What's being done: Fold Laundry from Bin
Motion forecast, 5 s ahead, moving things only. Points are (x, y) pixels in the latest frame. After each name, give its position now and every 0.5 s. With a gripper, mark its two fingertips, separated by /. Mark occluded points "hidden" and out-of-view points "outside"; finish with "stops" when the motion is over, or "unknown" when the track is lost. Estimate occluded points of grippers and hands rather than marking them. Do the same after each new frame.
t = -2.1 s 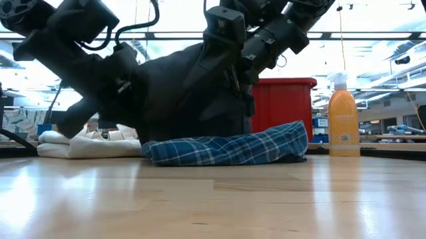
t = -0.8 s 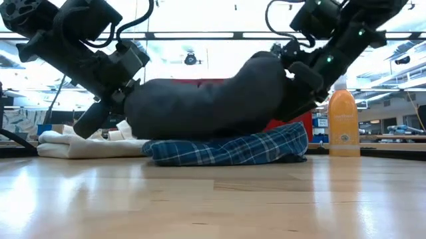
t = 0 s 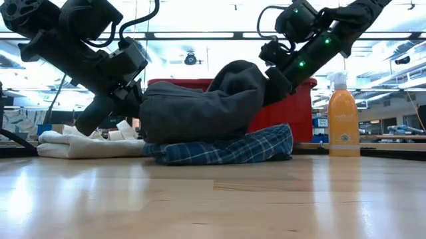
dark gray folded garment: (203, 110) (210, 116) (210, 118) (209, 118) (209, 119) (210, 120) (212, 123) (212, 126) (212, 128) (210, 128) (207, 128)
blue plaid folded garment: (220, 148) (220, 149) (220, 149) (220, 149) (220, 149) (219, 149) (214, 151) (210, 153) (208, 154) stops
robot's left gripper: (158, 118)/(157, 119) (156, 121)/(156, 123) (141, 122)/(143, 117) (143, 99)/(152, 80) (153, 105)/(164, 89) (161, 116)/(163, 115) (142, 130)/(143, 130) (141, 126)/(143, 124) (126, 128)/(132, 106) (148, 82)/(149, 56) (163, 129)/(168, 116)
robot's right gripper: (249, 109)/(256, 108) (271, 126)/(282, 127) (292, 110)/(306, 116) (254, 63)/(269, 77) (221, 85)/(235, 95) (228, 102)/(231, 104) (264, 118)/(267, 118) (269, 119)/(273, 120) (268, 109)/(276, 110) (233, 68)/(240, 74) (199, 97)/(206, 102)

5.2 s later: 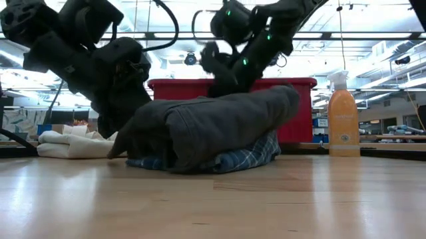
robot's left gripper: (158, 138)/(163, 124) (154, 139)/(158, 123) (165, 97)/(166, 73) (174, 32)/(169, 4) (183, 15)/outside (200, 0)/outside (208, 21)/(212, 10) (221, 53)/(227, 46) (220, 79)/(226, 75) (217, 85)/(222, 82) (214, 106)/(219, 103)
robot's right gripper: (201, 122)/(207, 125) (238, 128)/(244, 125) (245, 31)/(251, 37) outside outside outside outside outside (265, 9)/(270, 18) (270, 39)/(277, 43) (255, 42)/(261, 48)

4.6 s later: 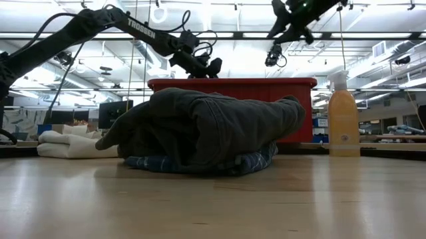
light gray t-shirt: hidden hidden hidden hidden hidden hidden hidden hidden hidden (247, 86) (268, 42)
robot's left gripper: (217, 86)/(221, 84) (212, 110)/(217, 108) (211, 117)/(215, 115) (215, 106)/(219, 107) (215, 107)/(220, 108) (209, 86)/(214, 86) (205, 84)/(209, 83) (202, 77)/(206, 77) (195, 62)/(199, 61) (199, 61)/(204, 58) (214, 51)/(217, 45)
robot's right gripper: (265, 38)/(272, 43) (253, 44)/(259, 50) (251, 93)/(258, 93) (245, 104)/(248, 104) (242, 99)/(249, 100) (235, 111)/(242, 115) (240, 133)/(247, 128) (233, 143)/(239, 139) (241, 121)/(241, 120) (252, 62)/(252, 62) outside

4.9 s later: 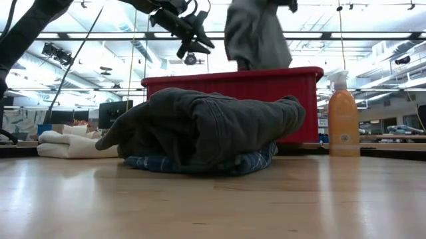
dark gray folded garment: (204, 128) (204, 128) (204, 128) (204, 128) (204, 128) (204, 127) (204, 127) (204, 127) (203, 127) (146, 110) (62, 110)
blue plaid folded garment: (202, 158) (202, 158) (202, 158) (202, 158) (202, 158) (202, 158) (202, 158) (202, 158) (201, 159) (144, 179) (49, 177)
light gray t-shirt: (258, 45) (310, 30) (349, 82) (351, 105) (344, 119) (336, 134) (336, 134) (336, 134) (336, 134) (332, 137) (323, 140)
robot's left gripper: (211, 52)/(215, 47) (217, 54)/(219, 50) (226, 40)/(225, 33) (215, 70)/(213, 61) (195, 70)/(195, 61) (194, 70)/(194, 61) (194, 73)/(195, 63) (196, 68)/(197, 58) (214, 114)/(219, 108) (151, 166)/(158, 161) (32, 109)/(34, 103)
robot's right gripper: (262, 4)/(262, 5) outside (328, 17)/(328, 21) (322, 78)/(327, 86) (279, 62)/(281, 75) (273, 82)/(277, 87) (259, 62)/(263, 72) (269, 65)/(278, 78) (295, 49)/(302, 63) outside/(341, 20) outside/(345, 10)

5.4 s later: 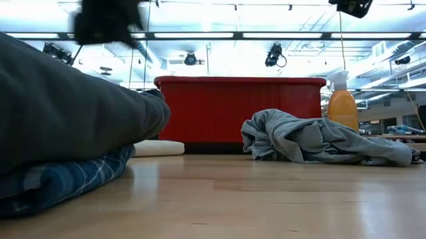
dark gray folded garment: (57, 110) (53, 112) (45, 115) stops
blue plaid folded garment: (43, 178) (41, 181) (26, 176) stops
light gray t-shirt: (323, 140) (323, 140) (323, 140) (324, 139) (330, 135) (285, 86) (274, 85) (290, 92) (315, 88) stops
robot's left gripper: (143, 50)/(150, 34) (173, 143)/(183, 134) (180, 99)/(188, 86) (237, 38)/(247, 25) (237, 32)/(245, 22) (251, 11)/outside outside (238, 19)/(246, 5) outside outside (273, 5)/outside
robot's right gripper: outside/(332, 3) outside/(321, 4) (342, 13)/(337, 30) (343, 124)/(339, 125) (337, 129)/(337, 130) outside outside outside outside outside outside

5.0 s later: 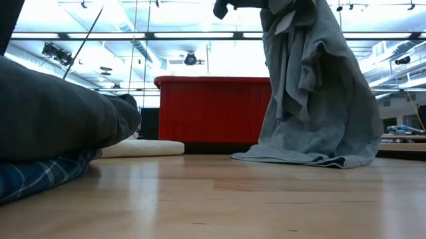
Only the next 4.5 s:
light gray t-shirt: (316, 88) (306, 84) (299, 81) (301, 78) (293, 76) (288, 80) (308, 81) (319, 84) (324, 85) (326, 85)
robot's left gripper: (273, 5)/outside outside outside outside outside outside outside outside (286, 41)/(294, 25) (269, 72)/(275, 60)
robot's right gripper: outside outside/(334, 2) outside outside outside outside outside outside outside outside

